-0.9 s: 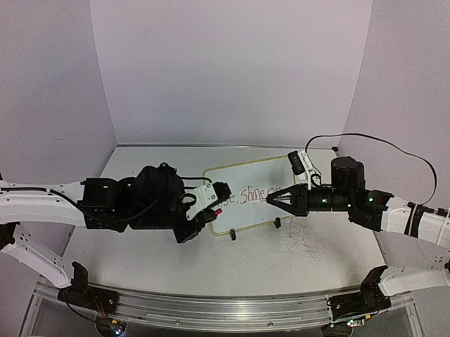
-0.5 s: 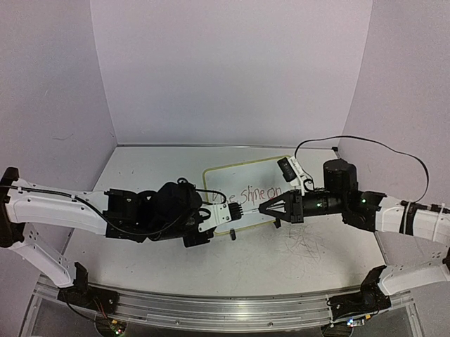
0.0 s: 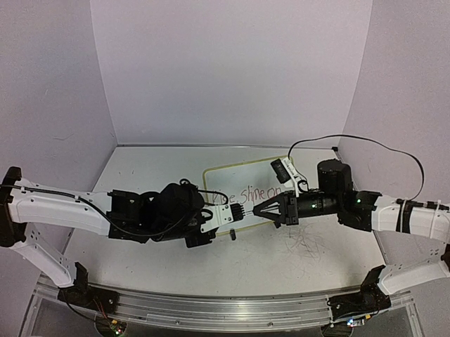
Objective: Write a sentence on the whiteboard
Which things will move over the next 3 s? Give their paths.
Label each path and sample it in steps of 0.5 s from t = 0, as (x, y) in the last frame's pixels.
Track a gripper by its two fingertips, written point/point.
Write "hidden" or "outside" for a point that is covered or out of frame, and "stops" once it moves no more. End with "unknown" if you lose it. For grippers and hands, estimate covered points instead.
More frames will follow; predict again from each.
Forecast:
white marker: (257, 211) (253, 213) (241, 220) (231, 229) (236, 236) (236, 245) (231, 262)
red marker cap: hidden hidden hidden hidden (219, 242) (216, 248) (211, 264)
left gripper: (224, 220)/(222, 215) (224, 220)/(222, 216) (221, 226)/(220, 221) (218, 234)/(216, 229) (222, 240)/(219, 235) (219, 231)/(209, 223) (206, 200)/(180, 189)
right gripper: (253, 213)/(253, 209) (250, 214)/(250, 210) (242, 221)/(242, 217) (234, 230)/(234, 225) (235, 237)/(235, 233) (234, 243)/(234, 240) (232, 250)/(231, 247)

